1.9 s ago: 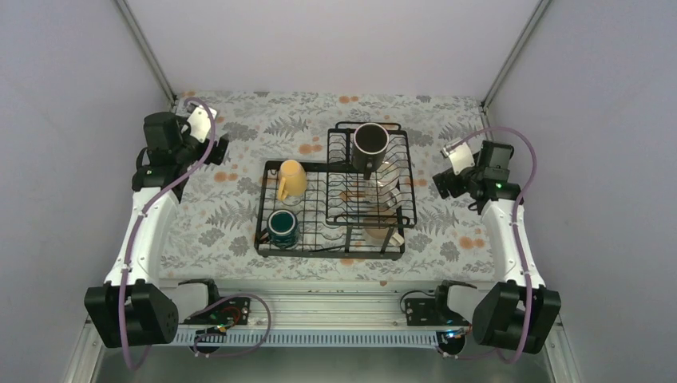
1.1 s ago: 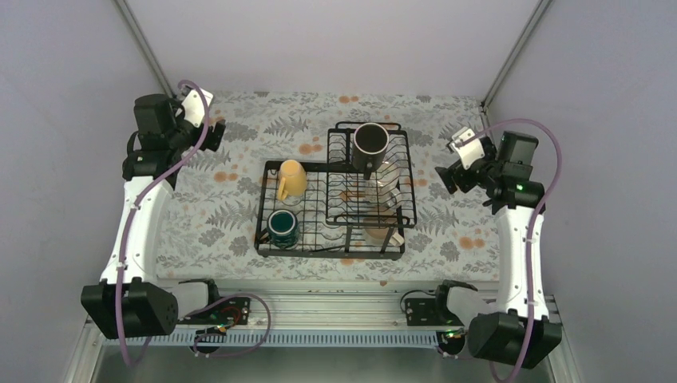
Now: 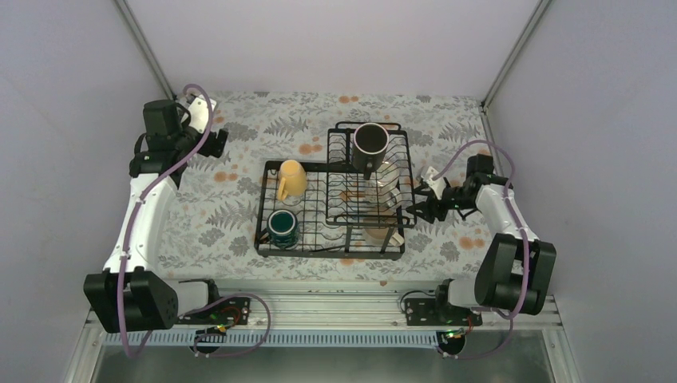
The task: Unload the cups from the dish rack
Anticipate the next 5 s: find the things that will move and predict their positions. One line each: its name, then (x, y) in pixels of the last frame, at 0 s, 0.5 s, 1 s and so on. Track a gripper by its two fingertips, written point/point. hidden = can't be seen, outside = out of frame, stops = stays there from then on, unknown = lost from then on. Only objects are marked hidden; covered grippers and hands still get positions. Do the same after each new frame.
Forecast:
floral mug with orange interior: (388, 183) (388, 183) (388, 183) (387, 181) (387, 181) (388, 180) (395, 171) (417, 161) (433, 160) (455, 152) hidden
robot's left gripper: (191, 115)/(226, 131) (190, 115)/(225, 129) (190, 117)/(225, 131) (190, 117)/(225, 131) (191, 117)/(225, 131) (191, 118)/(225, 132) (192, 121)/(226, 135) (196, 111)/(230, 127) (203, 89)/(238, 109) stops
robot's right gripper: (407, 209)/(415, 192) (403, 205)/(413, 189) (395, 203)/(405, 188) (392, 197)/(399, 187) (395, 195)/(397, 191) (397, 195)/(399, 192) (408, 182)/(410, 179) (427, 168)/(429, 166) (444, 164)/(448, 163) (460, 160)/(464, 159) (461, 168)/(464, 164)

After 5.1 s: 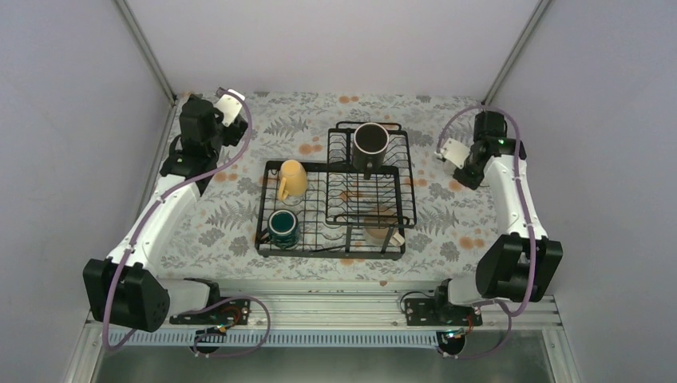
floral mug with orange interior: hidden (499, 185) (505, 189) (501, 184) (497, 181) (486, 178) stops
robot's left gripper: (202, 96)/(237, 115) (201, 106)/(235, 126) (198, 106)/(233, 125) (201, 108)/(234, 126) (202, 108)/(235, 127) (205, 110)/(237, 128) stops
robot's right gripper: (466, 175)/(469, 171) (487, 194)/(489, 189) (494, 200)/(495, 195) (486, 200)/(486, 195) (477, 203)/(477, 192) (464, 199)/(466, 181) (436, 200)/(450, 173) (418, 219)/(432, 196) (408, 243)/(418, 221) (413, 248)/(422, 224) (412, 254)/(417, 230)

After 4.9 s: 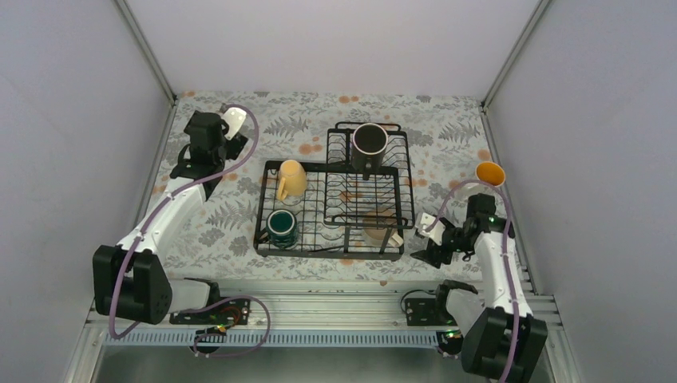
cream mug: (382, 231) (382, 231) (382, 231) (380, 230) (379, 227) (377, 225) (376, 223) (377, 217) (380, 207) (390, 193) (422, 181)
robot's right gripper: (412, 255)/(418, 230) (408, 250)/(413, 228) (404, 248)/(406, 232) (398, 242)/(400, 227) (395, 242)/(397, 230) (394, 238)/(396, 226) (395, 232)/(396, 227) (395, 232)/(396, 227) (398, 222)/(398, 218) (406, 203)/(408, 199) (440, 192)/(443, 188)

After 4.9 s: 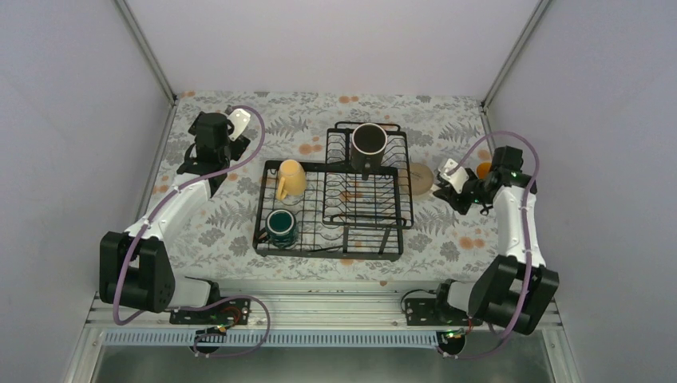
cream mug: (418, 180) (449, 189) (464, 196) (471, 207) (483, 222) (527, 242) (542, 261) (535, 266) hidden hidden (507, 252)
robot's right gripper: (435, 192)/(438, 188) (469, 197)/(472, 192) (487, 209)/(488, 203) (491, 214)/(492, 209) (504, 231)/(505, 225) (530, 242)/(530, 237) (540, 256)/(539, 250) (529, 264)/(529, 259) (517, 254)/(517, 248) (511, 248)/(510, 243) (497, 246)/(496, 233)

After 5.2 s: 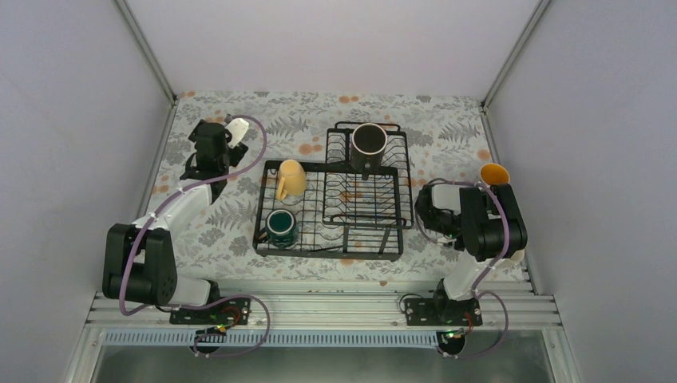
robot's left gripper: (206, 122)/(235, 140) (206, 122)/(235, 141) (204, 119)/(233, 138) (201, 114)/(232, 132) (197, 76)/(236, 96) (216, 80)/(254, 102) (214, 82)/(252, 103) (215, 83)/(252, 105) (214, 84)/(251, 106) (212, 88)/(249, 110) (212, 94)/(247, 117)
robot's right gripper: (493, 247)/(494, 231) (484, 246)/(487, 214) (466, 222)/(477, 189) (434, 144)/(459, 110) (397, 120)/(426, 97) (372, 146)/(393, 122) (359, 145)/(383, 117) (362, 146)/(386, 118) (363, 129)/(391, 102) (380, 145)/(394, 101) (387, 189)/(371, 152)

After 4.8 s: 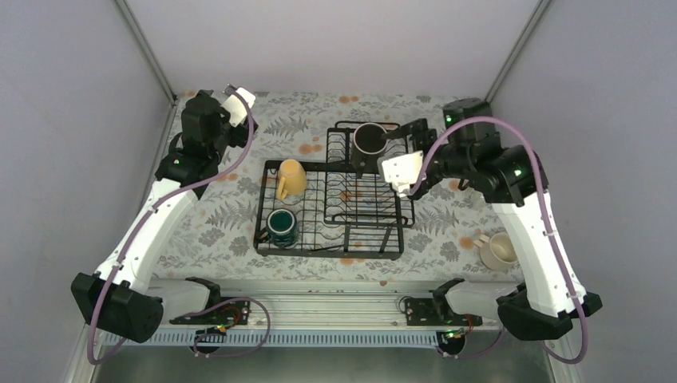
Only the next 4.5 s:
tall black mug: (369, 148) (369, 148) hidden hidden hidden (361, 144) (356, 134) (354, 125) (355, 121) (362, 125)
robot's left gripper: (213, 92)/(248, 115) (210, 97)/(245, 120) (207, 101)/(242, 124) (201, 100)/(236, 123) (198, 94)/(236, 118) (260, 77)/(287, 110) (314, 94)/(329, 133) (340, 90)/(349, 121) (342, 105)/(345, 116) (342, 108)/(342, 110)
robot's right gripper: (392, 179)/(385, 135) (368, 195)/(345, 166) (367, 176)/(343, 156) (365, 162)/(354, 155) (354, 152)/(352, 149) (356, 146)/(355, 143) (364, 124)/(364, 120) (358, 116)/(359, 111) (358, 110)/(358, 106) (355, 110)/(357, 101)

